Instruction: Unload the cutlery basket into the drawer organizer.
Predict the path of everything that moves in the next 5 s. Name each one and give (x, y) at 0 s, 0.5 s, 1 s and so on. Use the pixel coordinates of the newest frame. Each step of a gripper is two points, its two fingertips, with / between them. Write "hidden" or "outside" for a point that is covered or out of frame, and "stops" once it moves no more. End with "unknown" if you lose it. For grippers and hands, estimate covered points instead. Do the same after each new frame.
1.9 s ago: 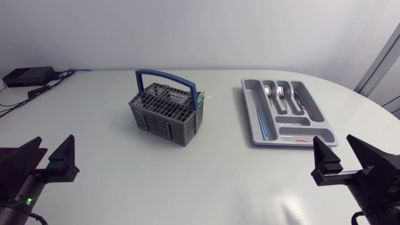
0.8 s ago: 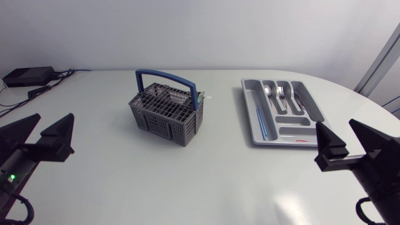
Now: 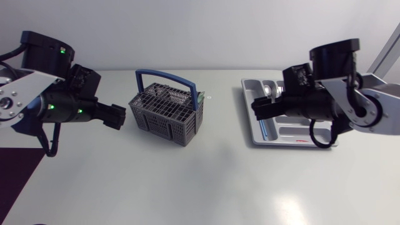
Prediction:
gray cutlery basket with blue handle: (167, 111) (167, 111) (167, 113) (167, 115) (169, 134) (169, 139) (169, 139) (169, 139) (165, 141) stops
white plastic spoon: hidden hidden hidden hidden hidden hidden hidden hidden (184, 158) (184, 158) (175, 159)
green plastic utensil: (194, 106) (194, 106) hidden hidden hidden (200, 139) (200, 139) (200, 139) (181, 158) (180, 158) (170, 158)
metal spoon: hidden hidden hidden hidden hidden (202, 137) (202, 137) (202, 137) (184, 155) (184, 155) (176, 155)
metal spoon: hidden hidden hidden hidden hidden (198, 136) (198, 136) (198, 136) (181, 154) (181, 154) (173, 154)
robot's left gripper: (100, 110)/(127, 120) (112, 118)/(130, 123) (115, 118)/(127, 122) (116, 117)/(128, 121) (112, 117)/(125, 121) (106, 126)/(119, 132) (121, 142)/(127, 148) (129, 137)/(134, 141) (138, 116)/(143, 119) (141, 115)/(146, 118) (156, 109)/(160, 112)
robot's right gripper: (250, 107)/(276, 102) (205, 105)/(223, 93) (185, 96)/(194, 88) (185, 99)/(188, 96) (189, 127)/(192, 123) (207, 115)/(227, 100) (230, 125)/(232, 123) (212, 131)/(213, 130) (189, 148)/(190, 147) (208, 131)/(209, 130) (185, 162)/(186, 161)

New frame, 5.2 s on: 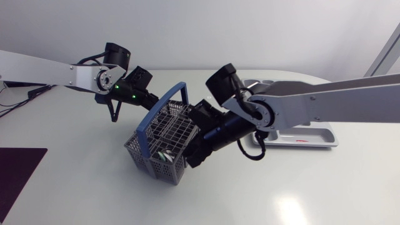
gray cutlery basket with blue handle: (164, 136) (165, 136) (166, 136) (167, 136) (168, 134) (170, 132) stops
white plastic spoon: (171, 159) (171, 158) (172, 157) (165, 156) (146, 148) (138, 142) stops
green plastic utensil: (166, 157) (166, 157) (167, 156) (160, 154) (144, 145) (139, 138) stops
metal spoon: (173, 156) (174, 155) (174, 155) (168, 154) (150, 149) (143, 144) stops
metal spoon: (170, 154) (170, 154) (171, 153) (165, 152) (148, 145) (143, 139) stops
robot's left gripper: (156, 104)/(161, 107) (122, 120)/(127, 125) (123, 154)/(127, 161) (131, 152)/(135, 158) (129, 134)/(134, 139) (134, 122)/(139, 127) (117, 118)/(123, 123) (106, 117)/(118, 135) (111, 111)/(120, 145) (121, 121)/(121, 149) (129, 136)/(127, 149)
robot's right gripper: (184, 155)/(185, 154) (211, 116)/(212, 115) (206, 104)/(208, 104) (199, 114)/(200, 114) (206, 134)/(207, 133) (206, 144)/(207, 143) (215, 134)/(219, 131) (220, 137)/(234, 125) (218, 150)/(234, 128) (214, 160)/(228, 135) (213, 160)/(228, 136)

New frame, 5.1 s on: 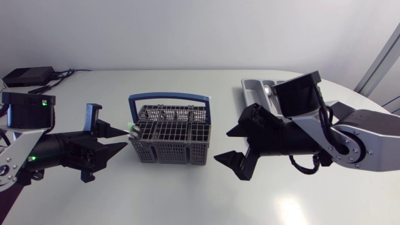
white plastic spoon: (138, 141) (138, 141) (139, 141) (139, 142) (139, 141) (130, 134) (123, 121) (119, 97) (142, 89) (189, 100) (202, 104)
robot's left gripper: (130, 137)/(128, 148) (129, 137)/(128, 144) (130, 132)/(129, 138) (132, 136)/(131, 138) (131, 134)/(131, 135) (122, 127)/(122, 128) (107, 122)/(107, 123) (94, 97)/(94, 97) (126, 80)/(126, 80) (176, 94)/(176, 94) (181, 101)/(181, 101)
robot's right gripper: (213, 160)/(228, 136) (213, 162)/(227, 137) (214, 164)/(228, 139) (214, 163)/(228, 139) (214, 162)/(229, 138) (215, 164)/(229, 140) (214, 167)/(228, 142) (213, 167)/(228, 140) (210, 146)/(230, 117) (198, 123)/(224, 92) (198, 120)/(214, 97)

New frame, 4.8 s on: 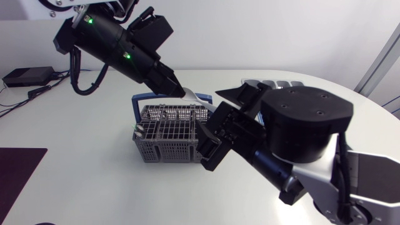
white plastic spoon: (201, 102) (202, 107) (204, 112) (204, 112) (206, 112) (207, 113) (208, 113) (208, 112) (208, 111) (208, 114) (209, 114)
robot's left gripper: (183, 101)/(183, 101) (180, 106)/(181, 106) (184, 110)/(184, 110) (186, 110)/(186, 110) (186, 111)/(187, 111) (187, 111)/(188, 111) (189, 112)/(190, 113) (188, 111)/(189, 112) (188, 110)/(189, 111) (190, 114)/(190, 114) (190, 114)/(191, 115)
robot's right gripper: (196, 122)/(217, 93) (199, 115)/(209, 100) (199, 116)/(206, 105) (201, 113)/(204, 107) (202, 115)/(205, 110) (204, 113)/(207, 109) (199, 124)/(213, 101) (202, 121)/(213, 102) (204, 119)/(211, 106) (205, 116)/(210, 108) (206, 116)/(208, 111)

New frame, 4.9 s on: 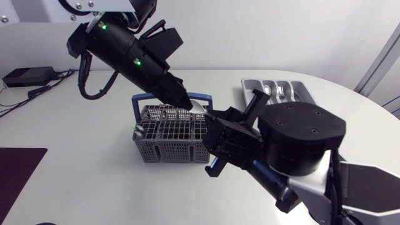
white plastic spoon: (209, 114) (209, 115) (235, 121) (260, 127) (277, 130) (289, 131) (300, 132) (302, 138) stops
robot's left gripper: (190, 114)/(191, 114) (191, 115)/(192, 115) (180, 98)/(199, 108) (138, 65)/(156, 87) (133, 104)/(136, 138) (133, 109)/(130, 145) (136, 117)/(130, 153) (134, 118)/(126, 153) (131, 126)/(126, 151) (135, 130)/(131, 146) (136, 131)/(133, 141)
robot's right gripper: (206, 116)/(208, 111) (206, 116)/(208, 113) (210, 123)/(211, 120) (247, 132)/(248, 128) (280, 131)/(281, 128) (302, 130)/(303, 128) (301, 136)/(301, 134) (302, 139)/(302, 123) (295, 140)/(298, 116) (285, 155)/(289, 127) (278, 159)/(283, 131)

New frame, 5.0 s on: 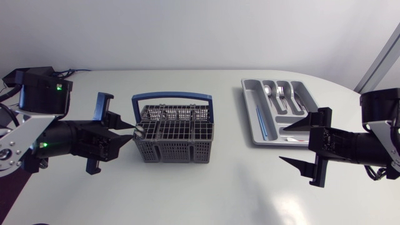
metal spoon: (146, 143) (146, 143) (146, 143) (146, 143) (145, 143) (142, 137) (137, 131) (144, 124) (175, 112) (206, 101) (226, 109)
robot's left gripper: (136, 131)/(133, 141) (137, 134)/(135, 141) (138, 135)/(136, 140) (139, 137)/(139, 138) (137, 137)/(137, 138) (133, 131)/(133, 131) (127, 119)/(127, 119) (115, 117)/(115, 117) (144, 85)/(144, 86) (191, 93)/(191, 93) (212, 110)/(212, 110)
robot's right gripper: (278, 159)/(283, 131) (278, 160)/(283, 132) (278, 160)/(283, 132) (278, 160)/(283, 132) (276, 161)/(281, 133) (275, 163)/(280, 134) (276, 167)/(281, 136) (277, 170)/(282, 137) (267, 160)/(277, 127) (246, 142)/(267, 111) (235, 127)/(256, 102)

